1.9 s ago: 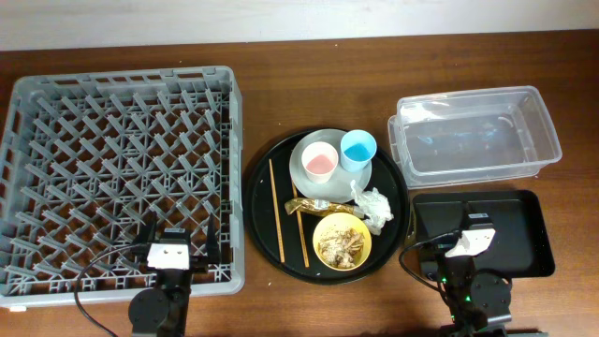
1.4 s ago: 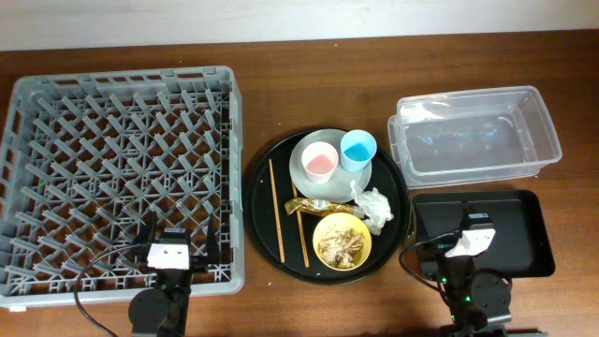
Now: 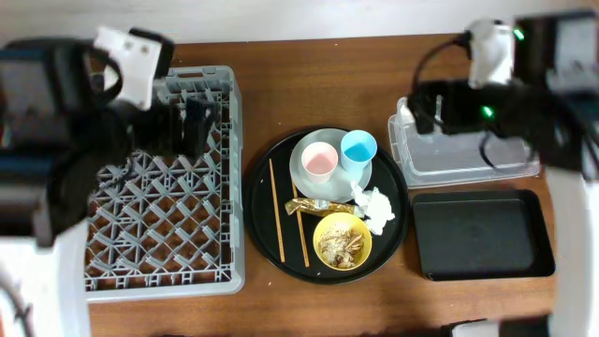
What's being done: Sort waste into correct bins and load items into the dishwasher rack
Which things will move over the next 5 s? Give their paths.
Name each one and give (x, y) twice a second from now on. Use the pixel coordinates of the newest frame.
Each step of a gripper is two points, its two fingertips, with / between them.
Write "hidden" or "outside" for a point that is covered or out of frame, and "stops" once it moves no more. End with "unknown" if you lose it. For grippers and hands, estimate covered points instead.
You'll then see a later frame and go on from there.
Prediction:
pink cup: (320, 162) hidden hidden hidden (320, 162) hidden hidden hidden (256, 97) (256, 102) (247, 107)
robot's left gripper: (153, 90)/(215, 107) (196, 127)/(224, 129) (188, 129)/(218, 128) (189, 125)/(216, 124) (187, 120)/(224, 118) (183, 121)/(229, 118) (200, 118)/(239, 115) (224, 98)/(229, 105) (261, 99)/(258, 112) (254, 106)/(254, 123) (249, 114)/(252, 130)
robot's right gripper: (406, 101)/(461, 95) (318, 136)/(339, 127) (293, 176)/(308, 167) (302, 173)/(310, 168) (293, 152)/(293, 152) (292, 178)/(306, 170) (291, 131)/(292, 131) (277, 114)/(277, 114) (267, 113)/(267, 113) (266, 117)/(266, 117) (286, 114)/(283, 88)

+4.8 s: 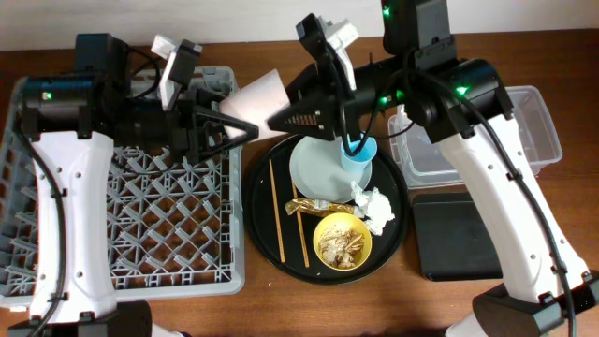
pink cup: (256, 106) (235, 110) (215, 114) (204, 119) (208, 126) (211, 134) stops
blue cup: (358, 151) (358, 151) (358, 151) (358, 151) (358, 151) (358, 151) hidden (352, 143) (318, 91) (308, 95) (297, 100)
robot's left gripper: (255, 113)/(256, 128) (202, 93)/(221, 97) (181, 114)/(208, 109) (188, 131)/(213, 127) (179, 137)/(223, 129) (163, 118)/(211, 109) (155, 120)/(207, 111) (169, 117)/(218, 109) (259, 98)/(264, 117) (283, 97)/(283, 125) (283, 102)/(282, 123)
robot's right gripper: (269, 124)/(267, 108) (347, 83)/(352, 70) (383, 111)/(406, 107) (388, 114)/(412, 110) (388, 120)/(413, 115) (341, 142)/(363, 128) (338, 166)/(351, 157) (338, 138)/(338, 137) (323, 102)/(323, 102) (311, 121)/(311, 121) (310, 116)/(310, 116)

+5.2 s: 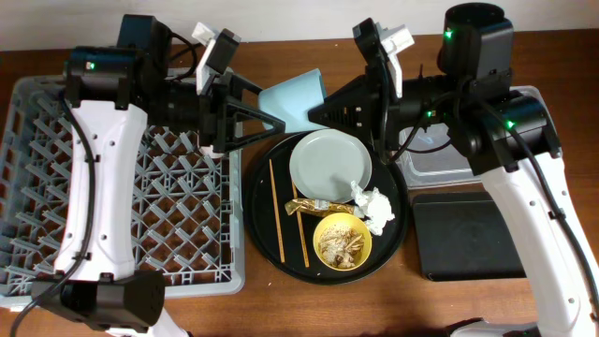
blue cup: (293, 102) (295, 105) (247, 115) (196, 151) (208, 171) stops
crumpled white tissue: (373, 207) (373, 207) (373, 207) (373, 207) (373, 207) (373, 207) (373, 207) (372, 208) (361, 171) (432, 131) (442, 139)
robot's left gripper: (285, 104)/(284, 126) (289, 108)/(289, 125) (231, 113)/(246, 119) (176, 160)/(206, 155) (176, 178)/(221, 169) (165, 145)/(214, 134) (146, 145)/(201, 135) stops
robot's right gripper: (310, 114)/(310, 114) (311, 119)/(310, 112) (338, 113)/(348, 101) (387, 139)/(411, 135) (391, 142)/(416, 138) (368, 188)/(401, 180) (358, 212)/(386, 202) (361, 213)/(381, 205) (372, 164)/(372, 164) (440, 131)/(453, 132) (420, 128)/(460, 126)

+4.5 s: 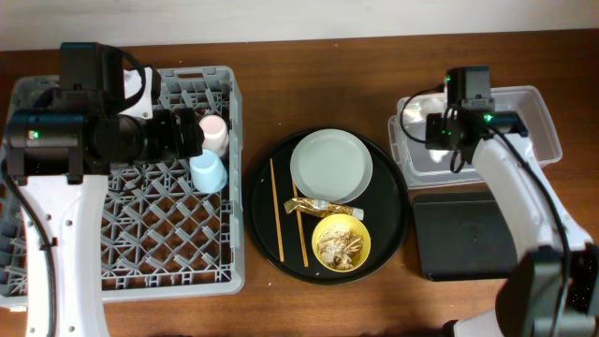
crumpled white tissue: (432, 131) (442, 139) (442, 139) (442, 139) (442, 139) (442, 139) (444, 143) stops
gold wrapper: (323, 207) (323, 207) (323, 207) (322, 208) (319, 193) (345, 152) (404, 142) (428, 138) stops
robot's right gripper: (440, 131)/(453, 132) (420, 128)/(460, 126) (311, 211)/(334, 187) (308, 219)/(321, 204) (317, 209)/(317, 209) (363, 128)/(363, 128) (441, 110)/(482, 114) (438, 155)/(467, 161) (318, 228)/(336, 221) (307, 243)/(322, 236) (306, 249)/(317, 244)

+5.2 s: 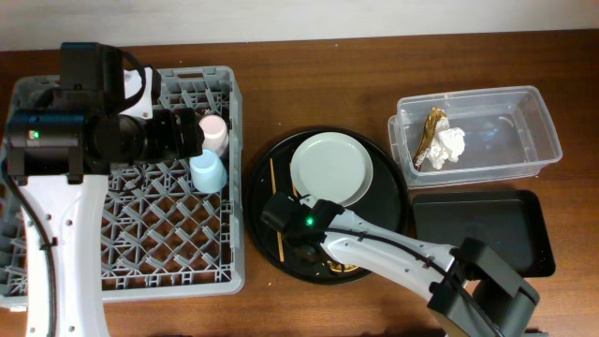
yellow bowl: (341, 242) (345, 242) (369, 227) (474, 203) (474, 202) (481, 201) (488, 202) (486, 203) (485, 204) (482, 205) (426, 213)
food scraps: (340, 248) (344, 247) (368, 234) (474, 210) (478, 219) (476, 230) (471, 239) stops
robot's right gripper: (312, 254)/(320, 250) (323, 257)/(323, 257) (349, 233)/(349, 233) (448, 190)/(448, 190) (481, 186)/(481, 186) (474, 195)/(474, 195) (498, 196)/(498, 196) (497, 197)/(497, 197) (497, 196)/(497, 197) (496, 196)/(496, 196) (425, 186)/(425, 186)

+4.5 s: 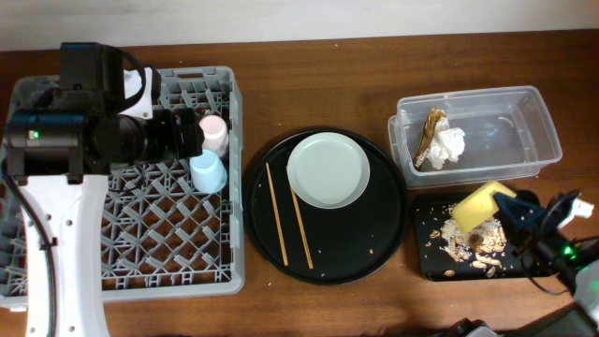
yellow bowl: (482, 205) (422, 214) (369, 234) (358, 237) (350, 239) stops
robot's left gripper: (146, 146)/(201, 135) (146, 146)/(201, 135) (146, 146)/(201, 135) (146, 146)/(201, 135) (146, 146)/(201, 135) (155, 134)/(208, 124) (273, 146)/(303, 154) (338, 181)/(362, 193) (363, 177)/(382, 188) (362, 184)/(370, 188) (363, 183)/(363, 183)
robot's right gripper: (496, 194)/(496, 194) (415, 191)/(415, 191) (341, 244)/(341, 244) (324, 253)/(343, 244) (321, 174)/(350, 160) (493, 126)/(551, 140) (525, 131)/(583, 152) stops

